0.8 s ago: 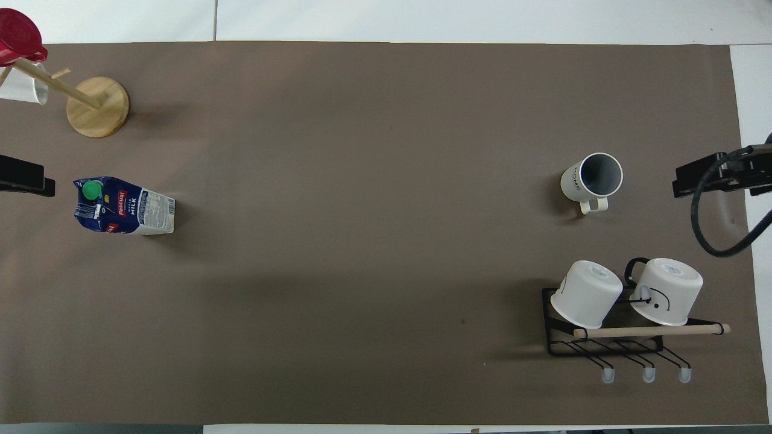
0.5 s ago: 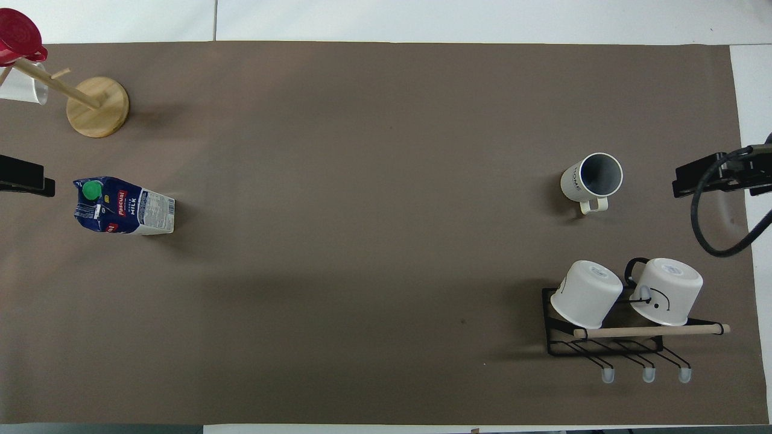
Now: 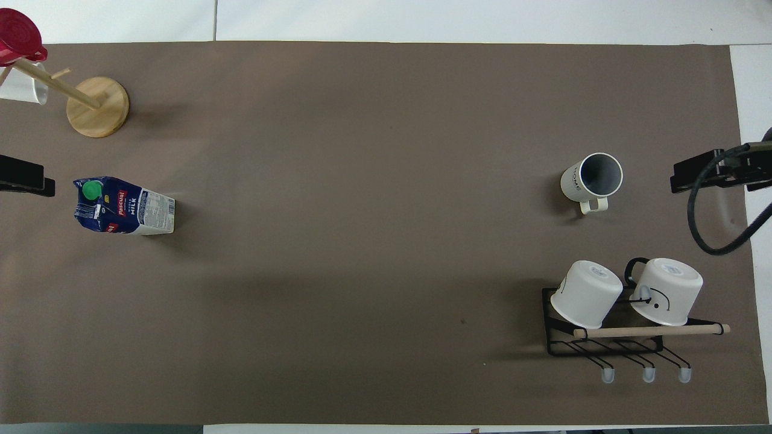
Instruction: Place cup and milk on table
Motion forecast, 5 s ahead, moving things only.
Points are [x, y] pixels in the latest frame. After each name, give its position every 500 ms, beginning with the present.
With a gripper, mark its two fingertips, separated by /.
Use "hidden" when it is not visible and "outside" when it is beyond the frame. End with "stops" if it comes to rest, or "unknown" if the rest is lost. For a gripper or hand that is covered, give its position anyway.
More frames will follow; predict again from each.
white mug with dark interior: [592, 180] [592, 180] [592, 180] [592, 180] [592, 180] [583, 164] [449, 171] [413, 193] [401, 201] stops
blue milk carton: [124, 206] [124, 206] [124, 206] [124, 206] [124, 206] [124, 206] [124, 206] [118, 196] [159, 189] [253, 193] [332, 193]
robot's left gripper: [45, 187]/outside [44, 187]/outside [45, 178]/outside [86, 175]/[26, 181] [117, 188]/[64, 194] [119, 190]/[68, 197] [121, 190]/[76, 196] [106, 184]/[85, 187] [139, 171]/[115, 172] [256, 182]/[232, 185] [340, 180]/[318, 185]
robot's right gripper: [749, 183]/[676, 185] [722, 170]/[661, 179] [673, 143]/[626, 160] [646, 154]/[605, 172] [619, 164]/[607, 170] [602, 149]/[600, 149] [466, 166]/[464, 166] [417, 196]/[415, 196] [422, 195]/[419, 196] [483, 168]/[441, 174] [645, 147]/[582, 143]

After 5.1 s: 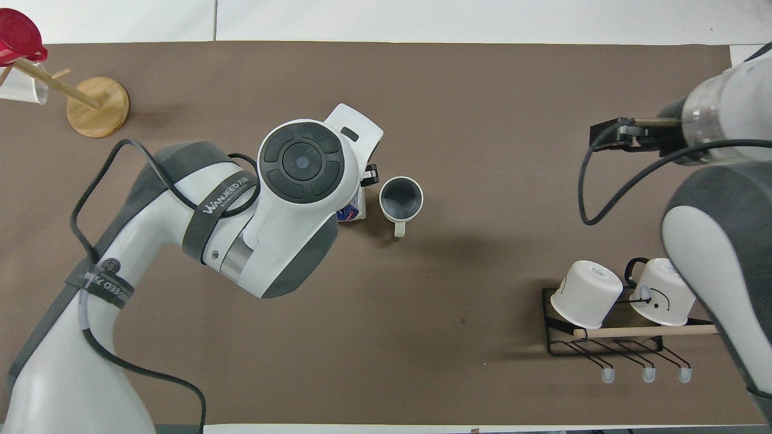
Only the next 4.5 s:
robot's left gripper: [346, 180]/[325, 184] [350, 177]/[328, 181] [351, 183]/[331, 187] [365, 179]/[317, 188] [314, 171]/[256, 184] [197, 170]/[136, 178] [65, 177]/outside [44, 178]/outside [50, 180]/outside [61, 183]/outside
robot's right gripper: [668, 150]/[604, 146] [761, 173]/[689, 167] [755, 172]/[684, 170] [749, 172]/[678, 173] stops

